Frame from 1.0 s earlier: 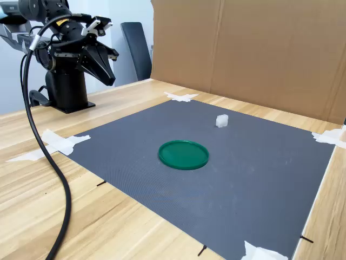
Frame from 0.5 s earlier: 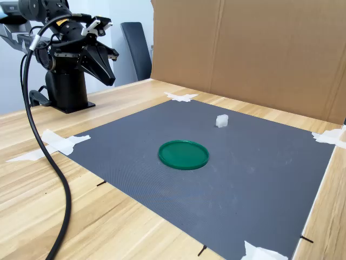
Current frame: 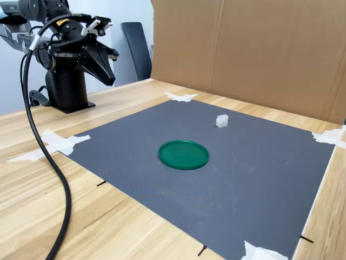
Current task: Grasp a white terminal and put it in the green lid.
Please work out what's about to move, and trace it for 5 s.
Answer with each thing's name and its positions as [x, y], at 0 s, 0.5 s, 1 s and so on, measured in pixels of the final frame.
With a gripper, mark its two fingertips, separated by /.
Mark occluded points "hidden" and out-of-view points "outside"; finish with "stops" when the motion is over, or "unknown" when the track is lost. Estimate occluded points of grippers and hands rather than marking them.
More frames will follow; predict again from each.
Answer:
black robot gripper: [110, 83]/[112, 82] [112, 82]/[114, 80] [129, 53]/[131, 51] [153, 28]/[156, 27] [155, 30]/[169, 30] [167, 55]/[183, 60] [194, 58]/[214, 62] [203, 69]/[224, 73] [207, 79]/[228, 83] [215, 90]/[237, 95] [210, 103]/[231, 110]

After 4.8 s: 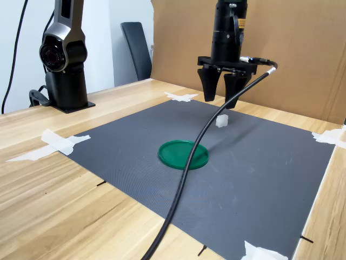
white terminal: [222, 121] [222, 121] [222, 121] [222, 121] [222, 121] [222, 119] [224, 93] [193, 114] [180, 136] [184, 147] [185, 148]
black robot gripper: [209, 100]/[230, 108] [212, 106]/[234, 113] [213, 113]/[235, 119] [210, 119]/[230, 127] [215, 122]/[227, 126] [218, 123]/[224, 124] [222, 98]/[227, 99] [193, 119]/[195, 120] [180, 140]/[181, 143] [185, 142]/[186, 149] [203, 100]/[208, 105]

